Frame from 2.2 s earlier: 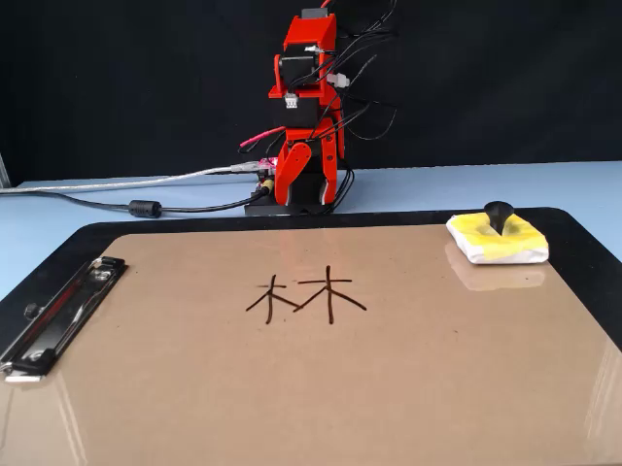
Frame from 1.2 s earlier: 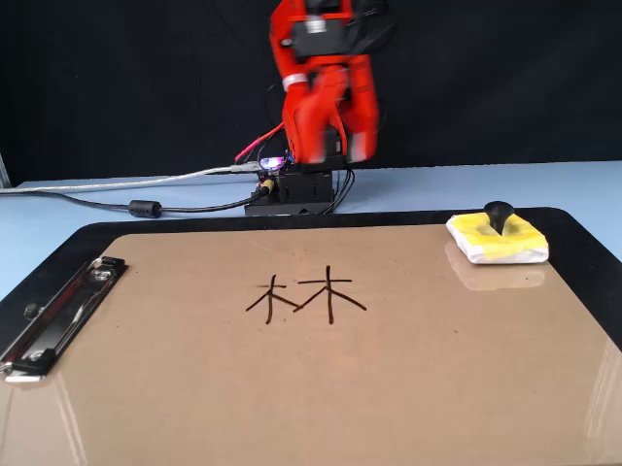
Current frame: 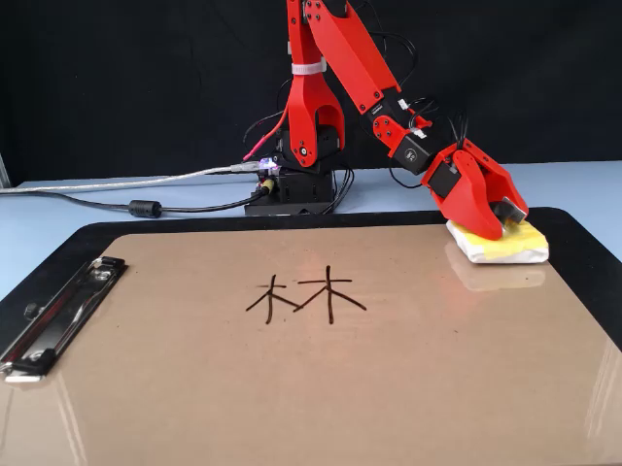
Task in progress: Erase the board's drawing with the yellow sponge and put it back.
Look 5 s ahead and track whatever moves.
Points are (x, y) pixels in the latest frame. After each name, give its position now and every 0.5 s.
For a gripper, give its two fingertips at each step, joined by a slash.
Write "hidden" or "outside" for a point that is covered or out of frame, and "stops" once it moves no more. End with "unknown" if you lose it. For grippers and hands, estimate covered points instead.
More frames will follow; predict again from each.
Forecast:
yellow sponge with black knob: (498, 237) (422, 243) (347, 250) (271, 256) (268, 269) (270, 265) (252, 295) (253, 302) (285, 265) (283, 281) (280, 298)
red robot gripper: (502, 236)/(522, 219) (417, 242)/(440, 232) (333, 249)/(359, 245) (249, 255)/(277, 257) (245, 271)/(266, 273) (250, 266)/(269, 268) (228, 296)/(247, 298) (229, 303)/(249, 305) (265, 267)/(285, 267) (264, 283)/(284, 283) (261, 300)/(281, 301)

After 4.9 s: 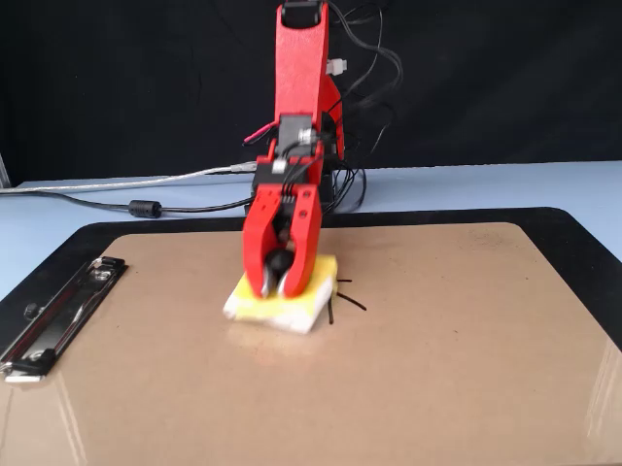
yellow sponge with black knob: (282, 293) (302, 301) (320, 295) (325, 288) (336, 285) (343, 269) (335, 243) (335, 253) (335, 263) (326, 275) (306, 290)
red robot gripper: (262, 296)/(283, 296) (287, 303)/(309, 302) (310, 298)/(331, 296) (315, 291)/(336, 289) (328, 290)/(349, 288) (336, 274)/(357, 271) (329, 246)/(346, 243) (327, 256)/(345, 252) (325, 266)/(344, 262) (314, 277)/(334, 274) (290, 291)/(310, 290)

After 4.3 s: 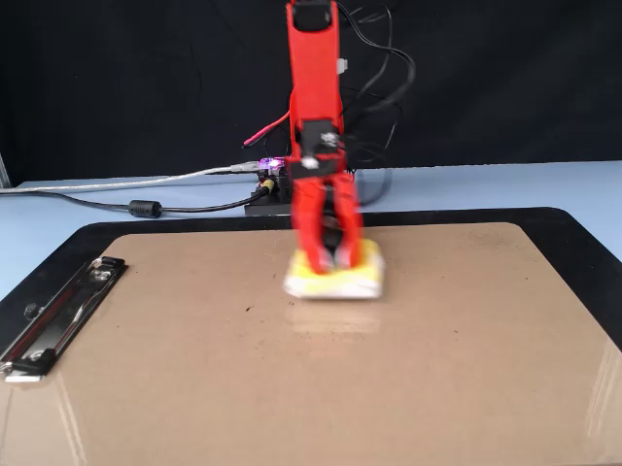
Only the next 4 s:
yellow sponge with black knob: (334, 269) (314, 284) (293, 299) (298, 305) (402, 271) (506, 238) stops
red robot gripper: (324, 272)/(343, 268) (300, 285)/(319, 284) (276, 299)/(296, 299) (281, 304)/(301, 304) (404, 273)/(422, 267) (528, 243)/(542, 229) (388, 195)/(422, 190) (295, 182)/(340, 181) (282, 205)/(326, 204)

